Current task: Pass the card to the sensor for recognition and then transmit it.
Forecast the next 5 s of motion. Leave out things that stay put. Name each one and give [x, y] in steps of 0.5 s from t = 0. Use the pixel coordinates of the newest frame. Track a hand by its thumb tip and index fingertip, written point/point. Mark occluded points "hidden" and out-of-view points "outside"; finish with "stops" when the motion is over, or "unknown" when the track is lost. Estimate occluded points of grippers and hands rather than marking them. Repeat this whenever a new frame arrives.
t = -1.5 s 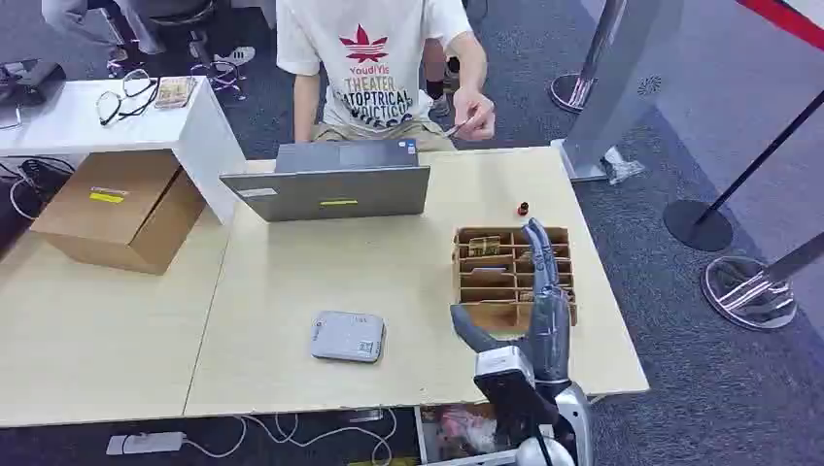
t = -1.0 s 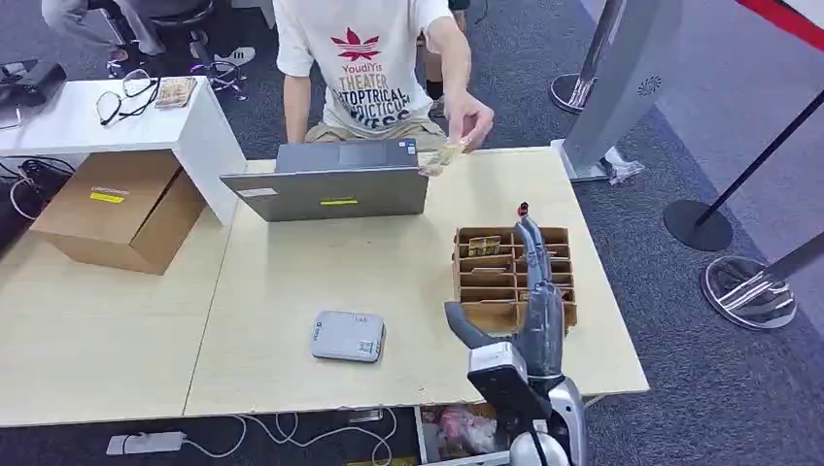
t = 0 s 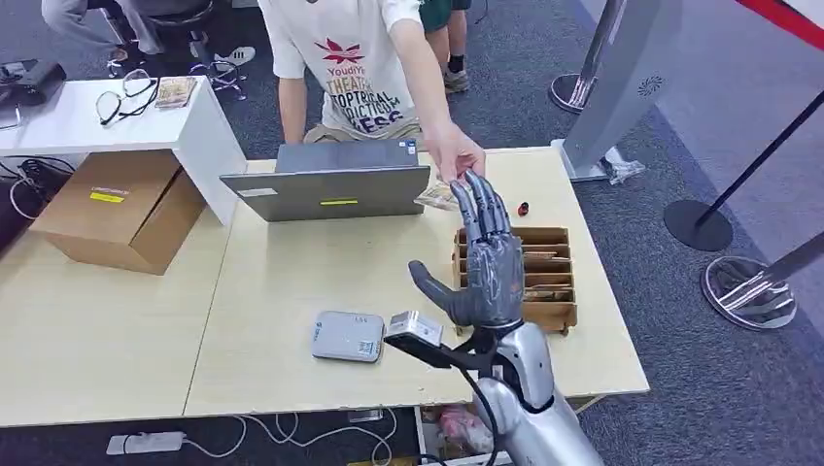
gold printed card: [439, 196] [435, 207] [432, 218] [424, 228] [393, 257] [360, 285] [324, 323] [325, 338] [345, 339] [358, 344] [363, 346]
robot hand: [415, 265]/[455, 184] [421, 251]/[444, 198] [427, 237]/[434, 212] [424, 235]/[423, 221] [394, 254]/[393, 237] [363, 279]/[358, 261] [325, 317]/[317, 300] [322, 332]/[317, 317] [341, 334]/[339, 316] [354, 337]/[352, 318] [358, 338]/[355, 319]
human hand on the right: [448, 180]/[460, 184] [451, 191]/[462, 196] [453, 202]/[464, 208] [440, 158]/[449, 161] [447, 185]/[454, 193] [450, 194]/[458, 203] [454, 191]/[463, 196] stops

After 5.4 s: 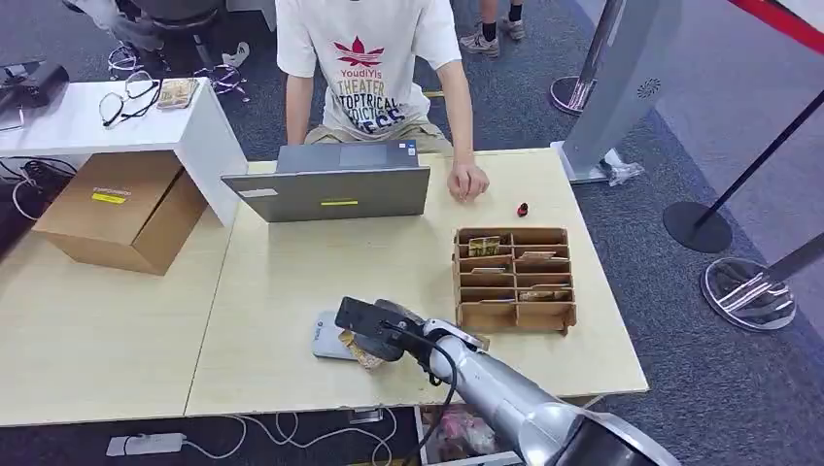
gold printed card: [363, 345] [358, 323] [365, 265] [384, 204] [402, 154] [425, 123] [429, 131] [385, 135] [469, 139] [458, 169] [445, 174]
robot hand: [358, 337]/[355, 319] [354, 314]/[359, 299] [366, 256]/[368, 239] [389, 195]/[390, 176] [406, 146]/[410, 124] [425, 121]/[432, 94] [429, 135]/[439, 105] [406, 175]/[435, 104] [398, 180]/[433, 102] [411, 191]/[449, 93] [455, 241]/[483, 160]
human hand on the right: [452, 191]/[461, 197] [451, 191]/[461, 197] [451, 191]/[460, 197] [448, 170]/[458, 178] [413, 120]/[425, 126] [407, 130]/[422, 142] [409, 143]/[423, 155] [398, 130]/[408, 138] [469, 133]/[479, 140] [453, 167]/[461, 171] [445, 167]/[452, 174]

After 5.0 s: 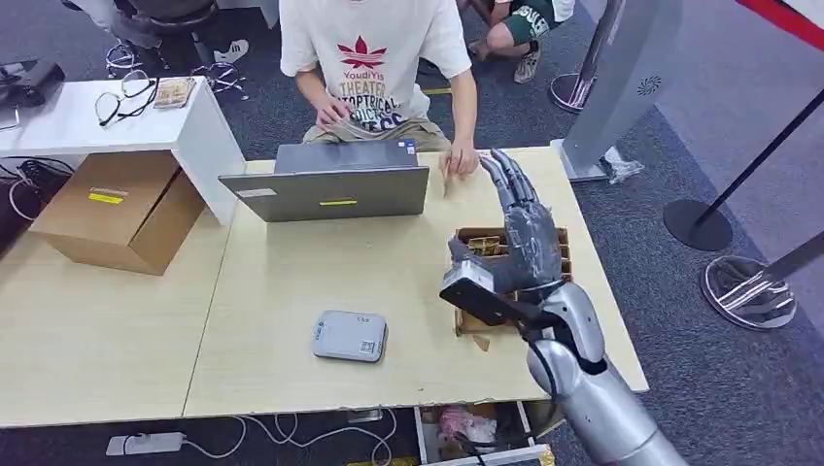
robot hand: [455, 241]/[483, 160] [475, 284]/[476, 243] [469, 303]/[469, 242] [463, 313]/[457, 265] [472, 321]/[463, 272] [479, 330]/[467, 286] [480, 324]/[476, 304] [487, 321]/[484, 297] [494, 317]/[492, 291] stops
human hand on the left: [350, 111]/[345, 121] [358, 127]/[350, 151] [336, 115]/[323, 125] outside outside outside outside outside outside outside outside

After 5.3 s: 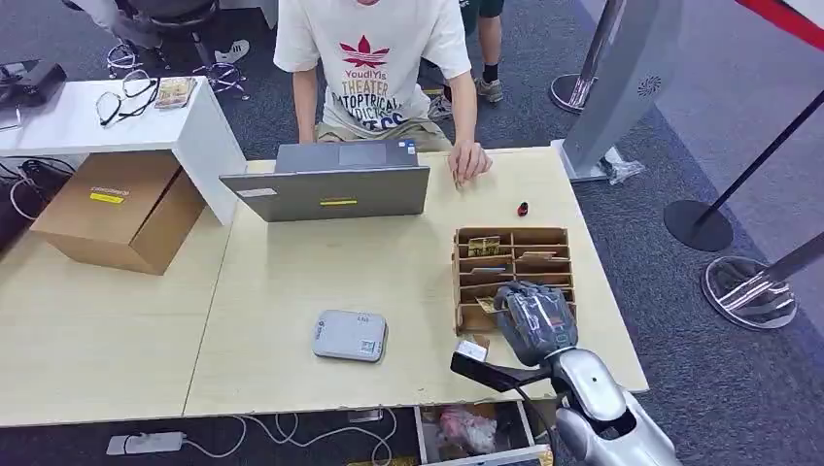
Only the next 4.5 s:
gold printed card: [458, 174] [467, 170] [470, 172] [470, 177] [470, 182] [462, 185] [454, 189] stops
gold printed card: [500, 304] [503, 304] [501, 291] [494, 270] [487, 248] [485, 255] [484, 262] stops
robot hand: [501, 314]/[498, 297] [501, 312]/[498, 296] [501, 295]/[498, 280] [501, 267]/[498, 254] [501, 239]/[498, 228] [507, 199]/[504, 186] [514, 159]/[510, 145] [510, 148]/[505, 134] [498, 150]/[502, 123] [485, 148]/[505, 103]
human hand on the right: [453, 169]/[460, 179] [460, 172]/[470, 174] [463, 176]/[474, 175] [464, 180]/[474, 180] [465, 184]/[474, 184] [470, 156]/[482, 167] [475, 128]/[490, 149] [473, 136]/[491, 147] [465, 157]/[478, 159] [453, 170]/[461, 174]

